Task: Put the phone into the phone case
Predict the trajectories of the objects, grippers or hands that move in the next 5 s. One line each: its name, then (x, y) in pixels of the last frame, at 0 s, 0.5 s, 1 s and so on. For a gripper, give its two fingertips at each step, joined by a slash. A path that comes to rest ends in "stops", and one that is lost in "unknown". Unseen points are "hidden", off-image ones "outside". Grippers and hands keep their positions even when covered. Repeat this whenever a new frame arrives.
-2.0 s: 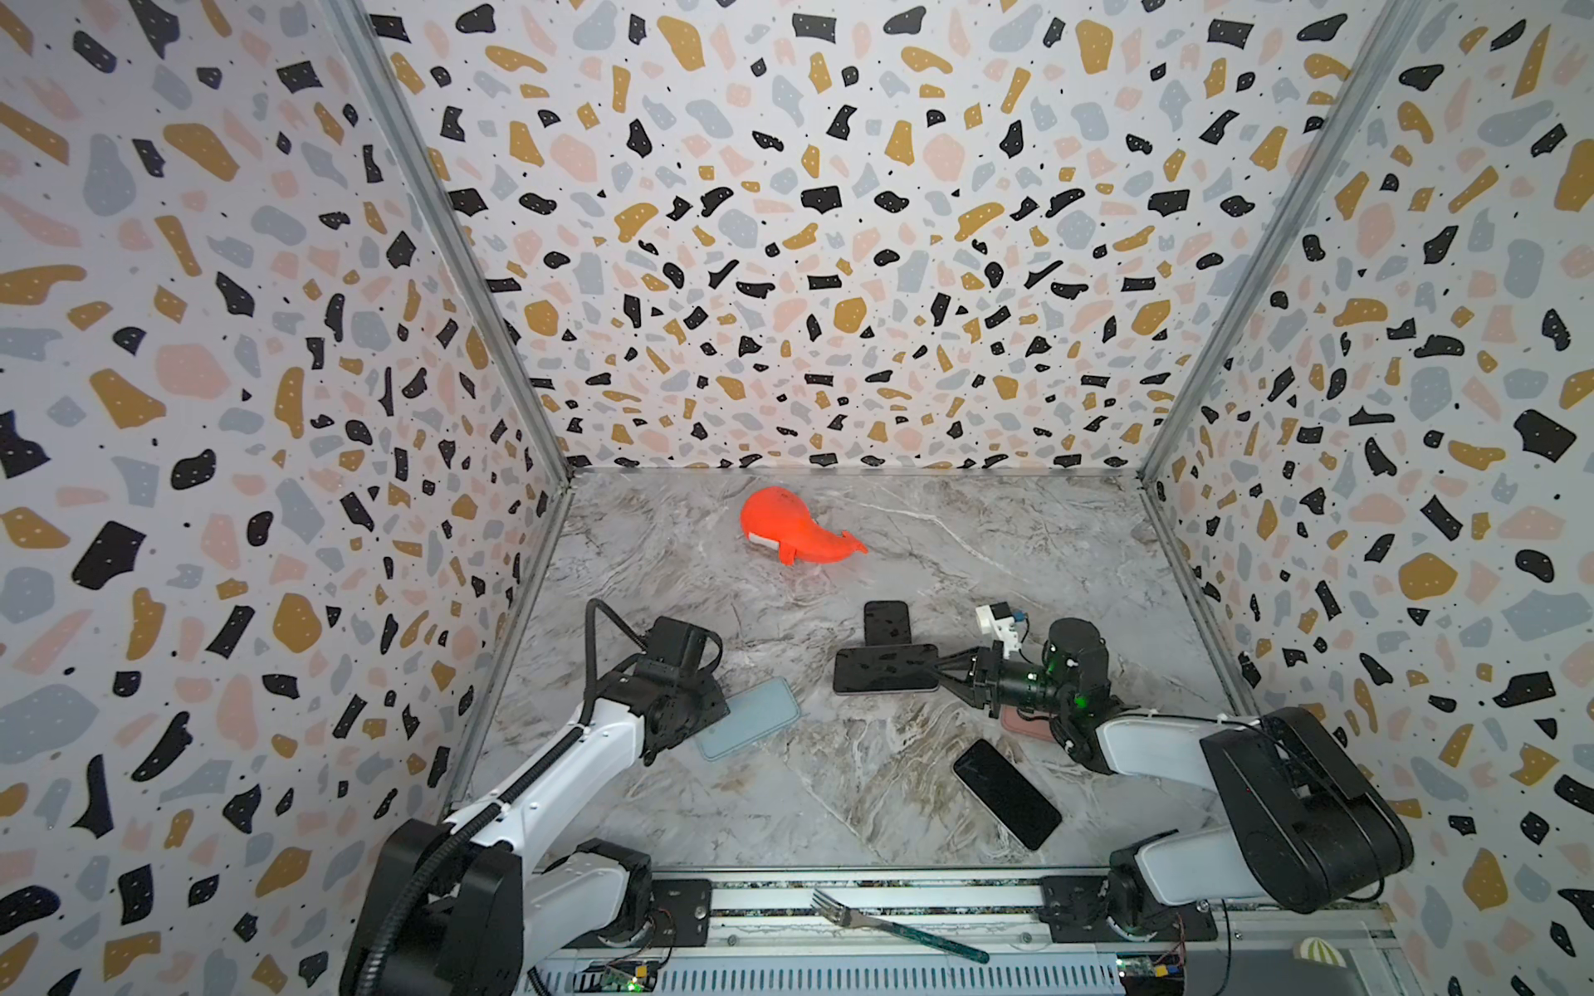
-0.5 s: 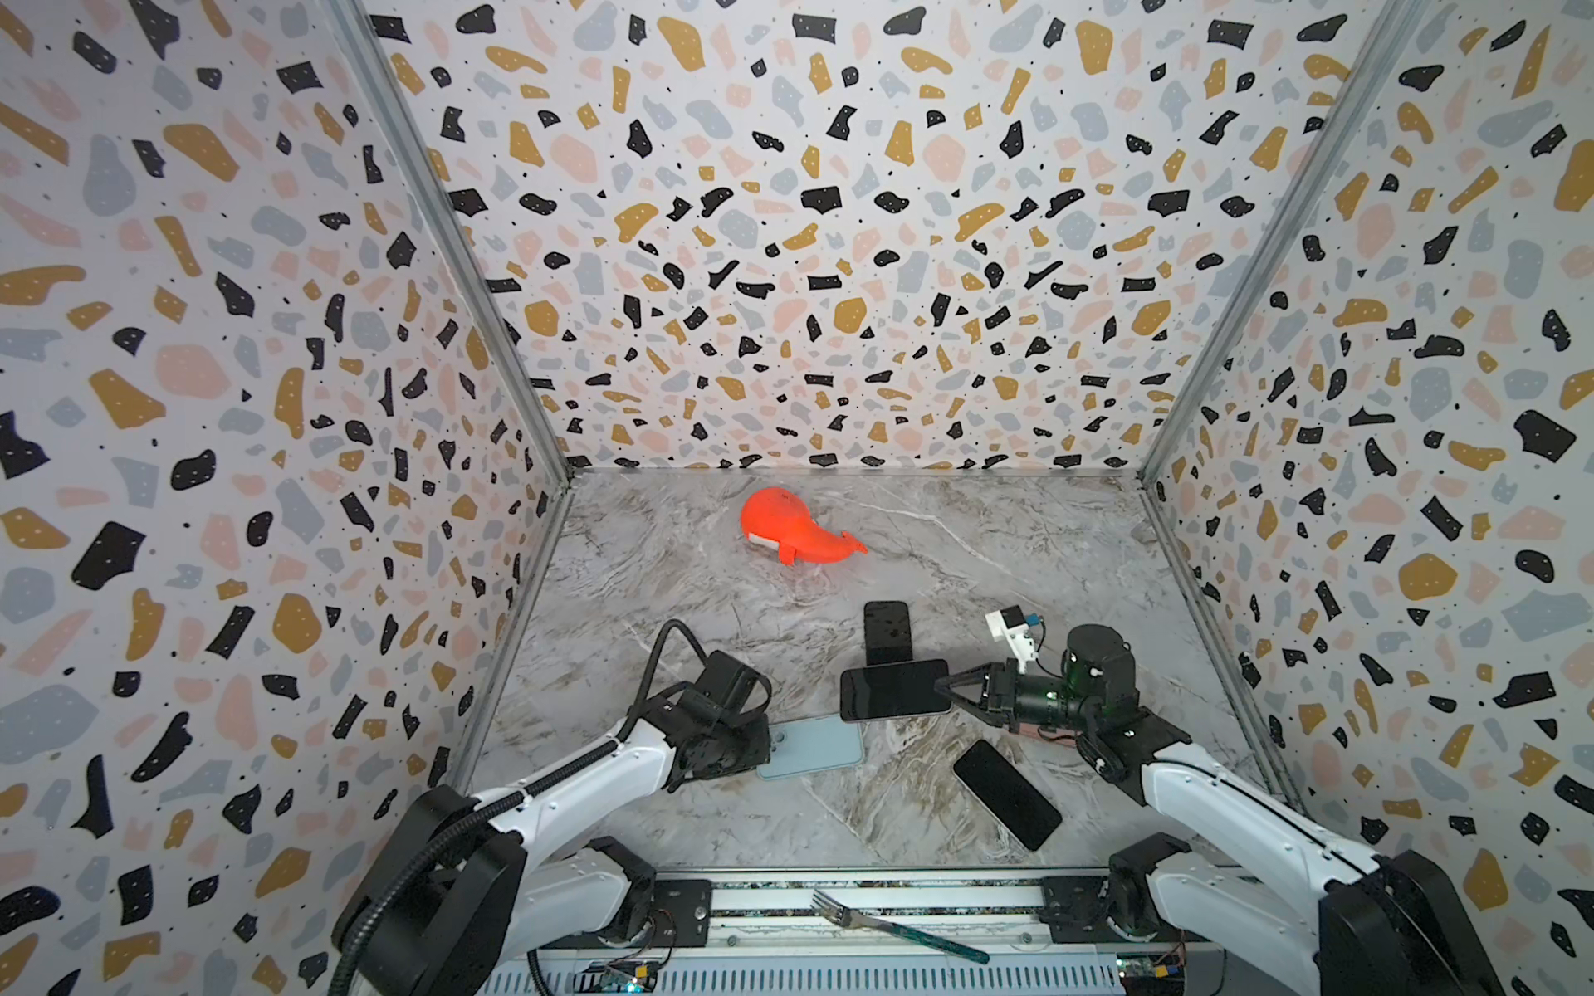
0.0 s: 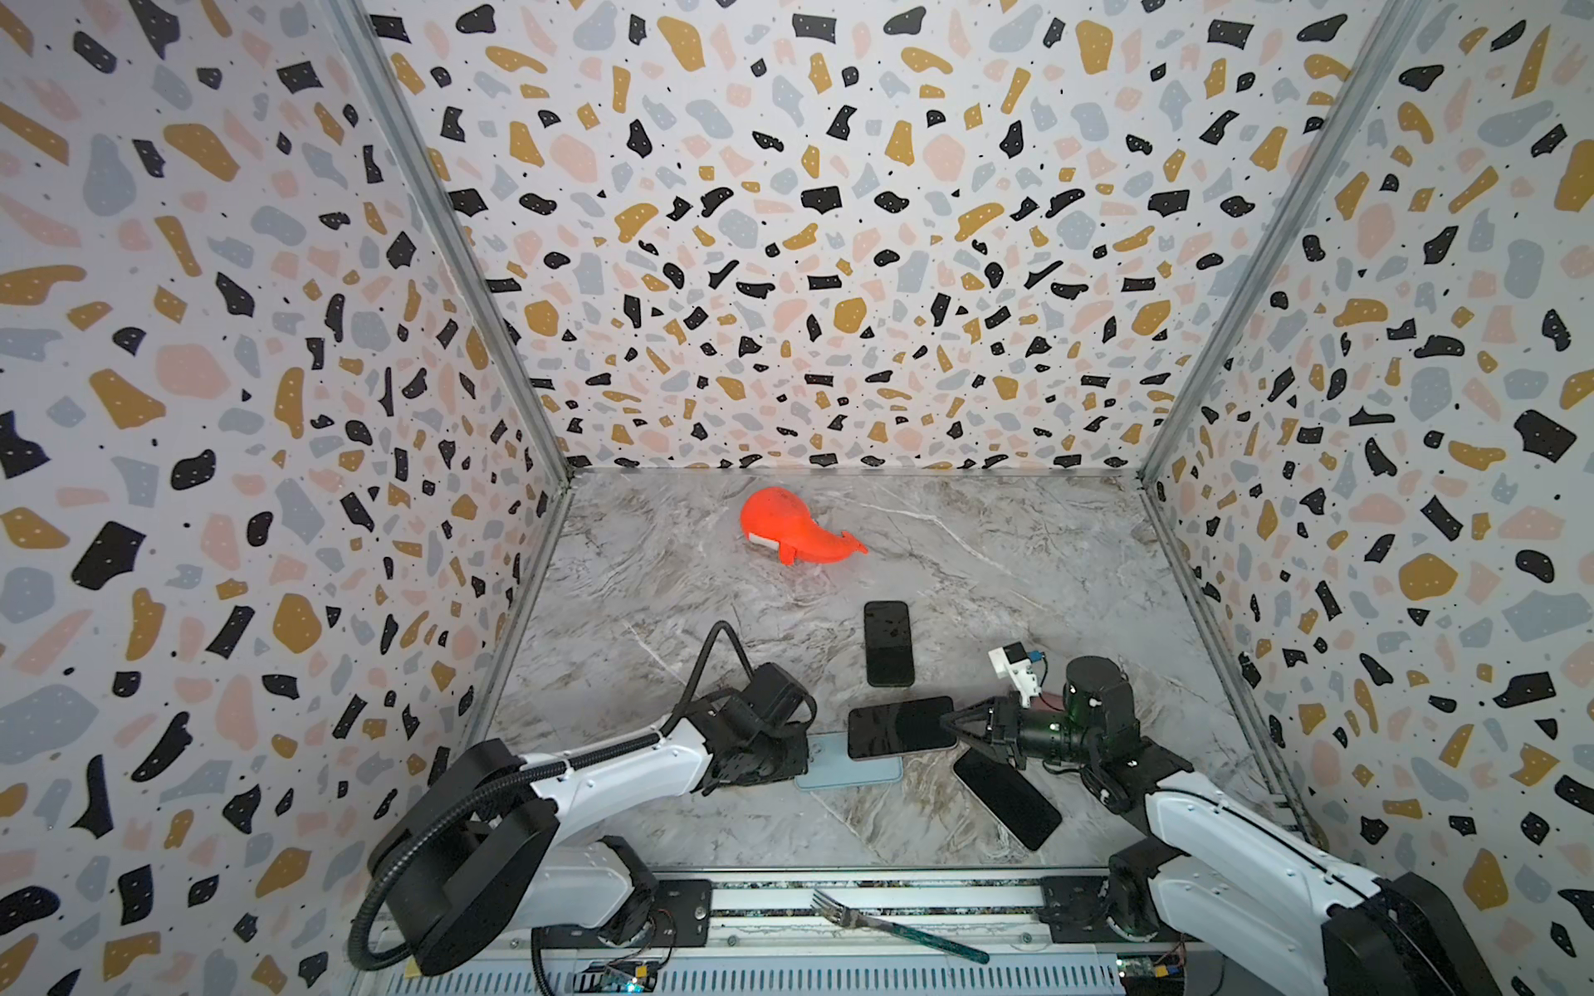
black phone: (902, 727) (889, 749) (882, 752) (875, 752) (872, 752) (871, 749) (868, 746) (862, 748) (853, 748) stops
right gripper: (947, 717)/(947, 727) (934, 737)/(934, 747) (924, 737)/(924, 747) (916, 736)/(916, 746) (913, 733)/(913, 743) (911, 727)/(911, 737) (908, 727)/(908, 737) (902, 732)/(902, 742) (893, 735)/(893, 745) stops

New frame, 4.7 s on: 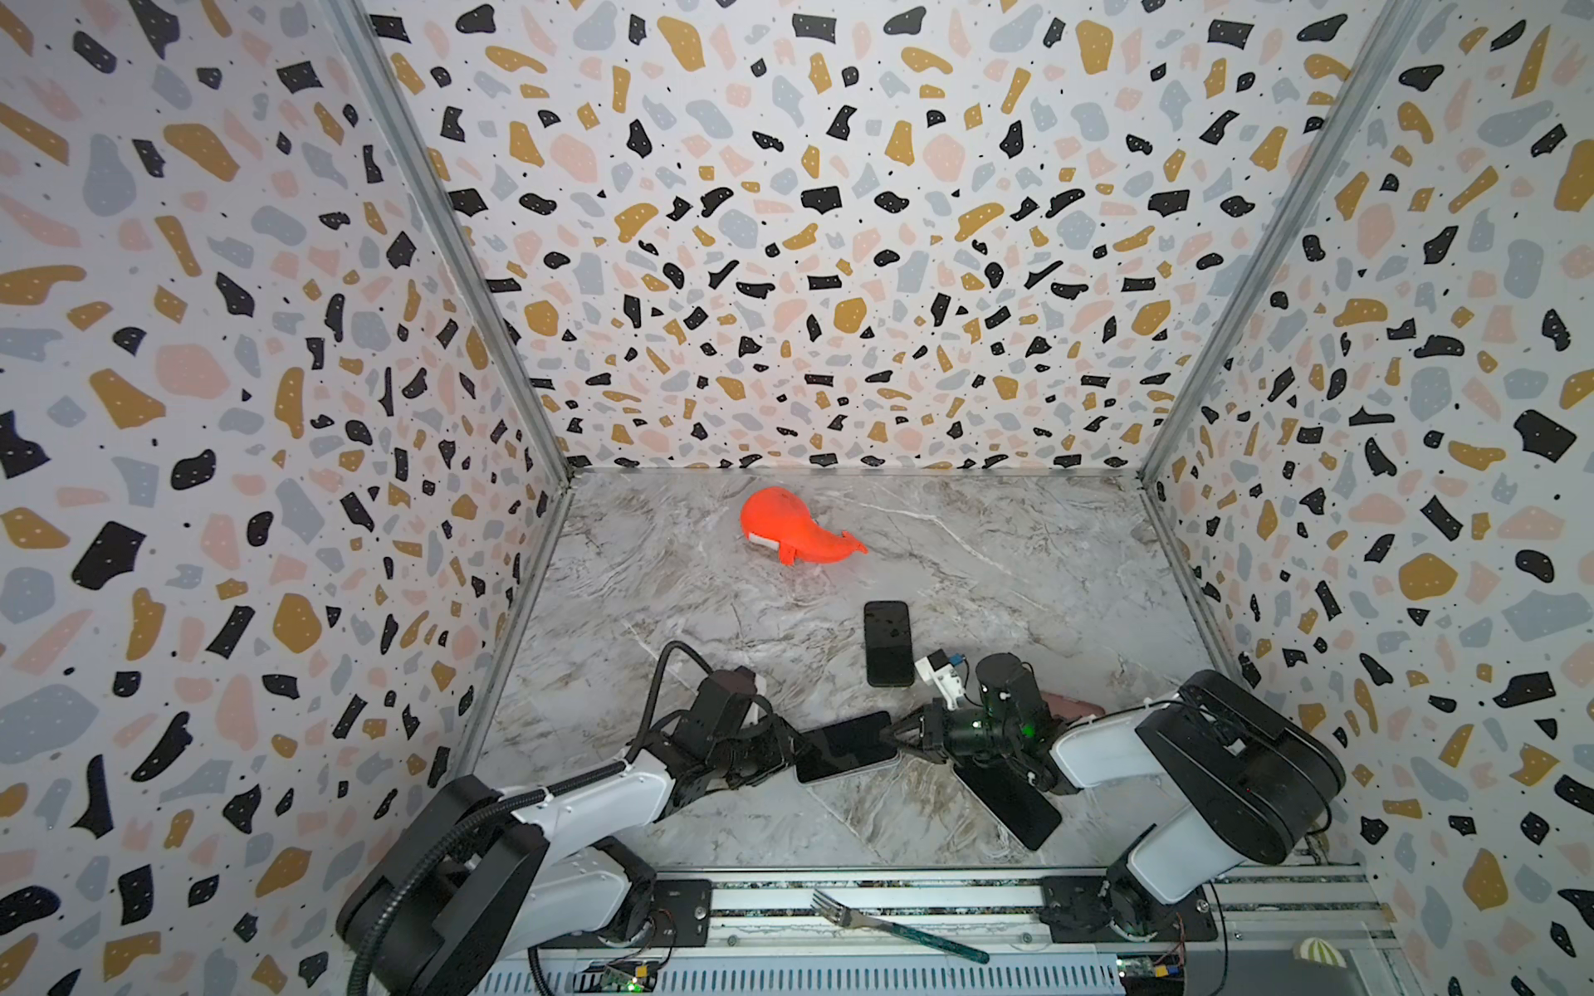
left gripper: (800, 757)/(794, 740) (800, 757)/(794, 740) (800, 760)/(794, 743) (803, 768)/(798, 750) (806, 767)/(801, 750) (807, 765)/(802, 747) (807, 761)/(802, 744) (807, 758)/(802, 743) (805, 755)/(801, 739) (808, 760)/(803, 743) (819, 780)/(814, 764)

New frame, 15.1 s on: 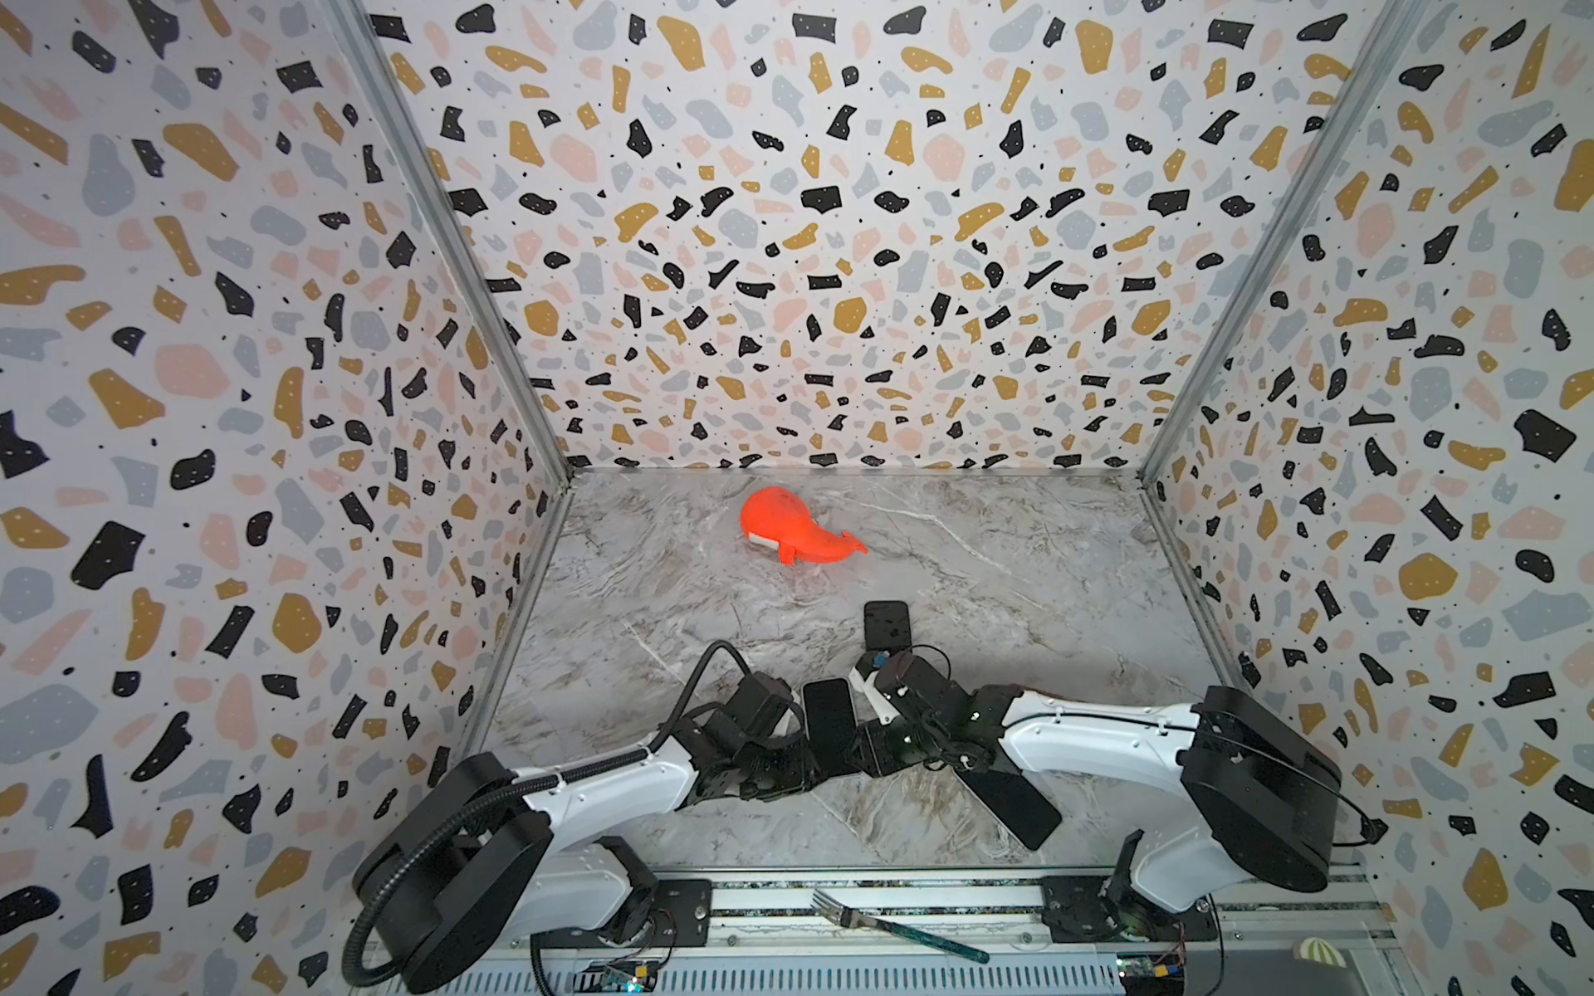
left gripper: (822, 777)/(817, 764) (822, 777)/(817, 764) (822, 777)/(817, 764) (822, 777)/(817, 764) (819, 777)/(814, 764) (819, 777)/(814, 764) (819, 777)/(814, 764) (819, 777)/(814, 764) (821, 763)/(821, 743) (812, 741)/(848, 718) (794, 740)/(874, 732)
right gripper: (844, 749)/(852, 762) (844, 753)/(852, 765) (844, 754)/(852, 767) (844, 754)/(852, 767) (847, 758)/(855, 770) (849, 759)/(857, 772) (854, 757)/(862, 769) (859, 752)/(867, 764) (864, 733)/(879, 752) (884, 703)/(909, 733) (903, 698)/(929, 728)

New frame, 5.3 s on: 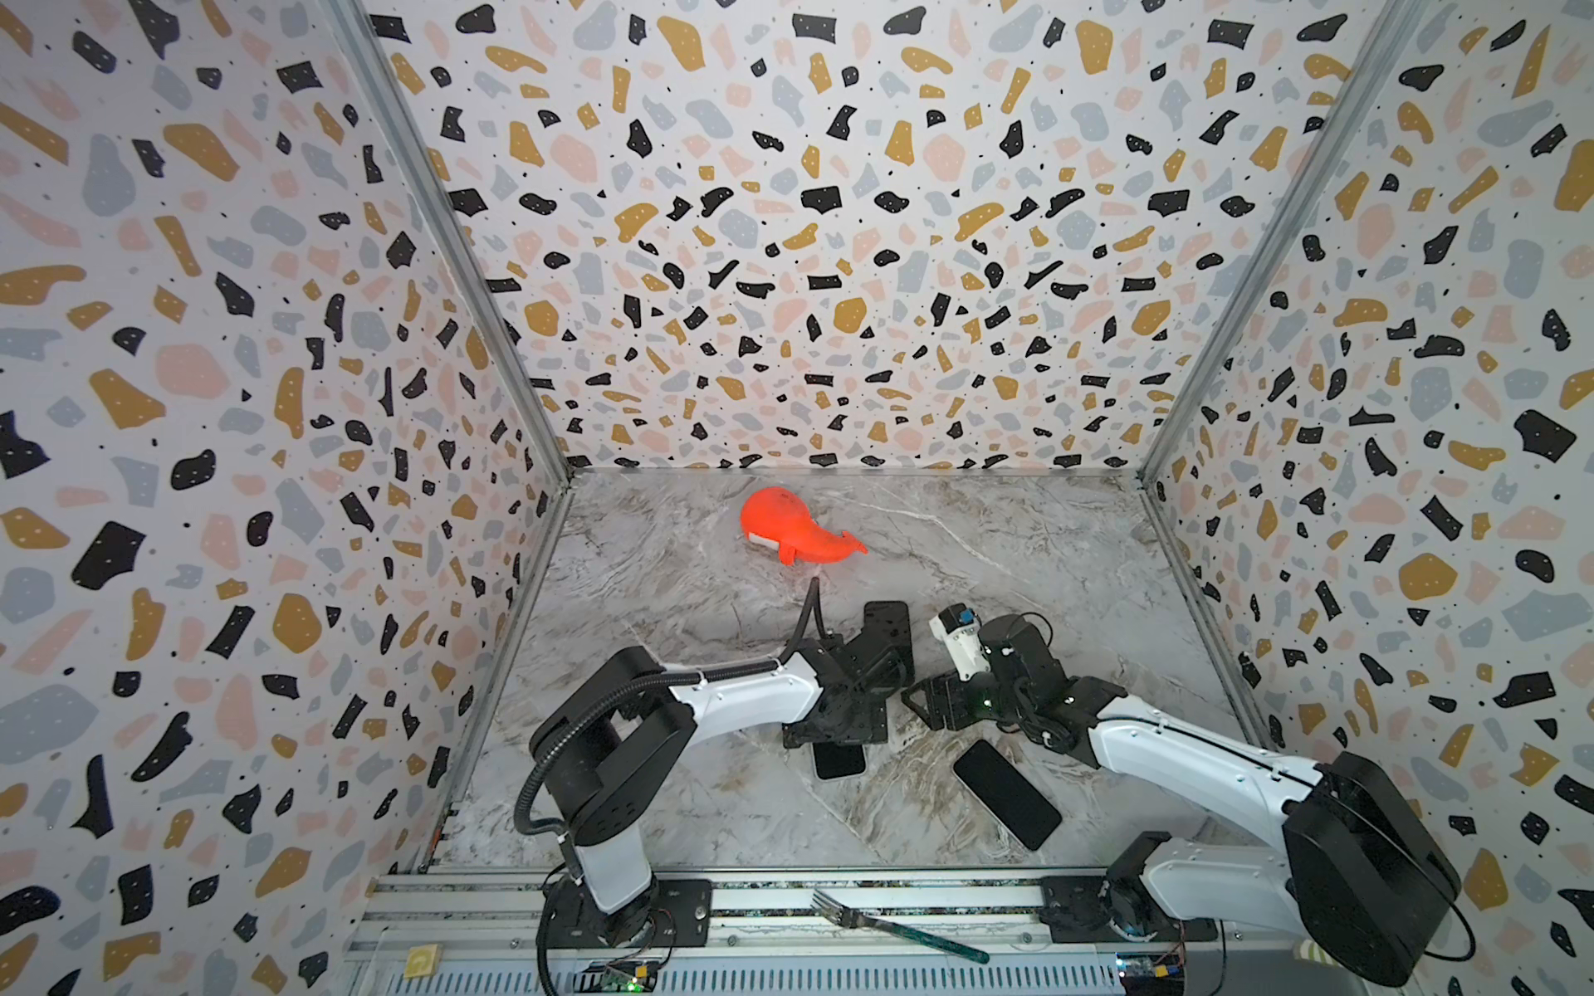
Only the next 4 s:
black phone: (834, 727) (829, 703) (824, 679) (819, 655) (835, 639) stops
light blue phone case: (834, 730) (829, 705) (824, 681) (819, 657) (835, 639) stops
left gripper: (794, 740)/(877, 735) (792, 714)/(868, 710) (790, 688)/(858, 686) (787, 662)/(849, 662) (802, 642)/(866, 644) (801, 641)/(870, 644) (787, 652)/(861, 654) (776, 670)/(849, 673) (771, 676)/(846, 678)
right gripper: (904, 695)/(932, 725) (912, 691)/(939, 720) (919, 686)/(946, 715) (927, 682)/(954, 710) (941, 670)/(963, 697) (974, 674)/(986, 701) (994, 693)/(1004, 717) (988, 705)/(998, 728) (991, 709)/(1001, 732)

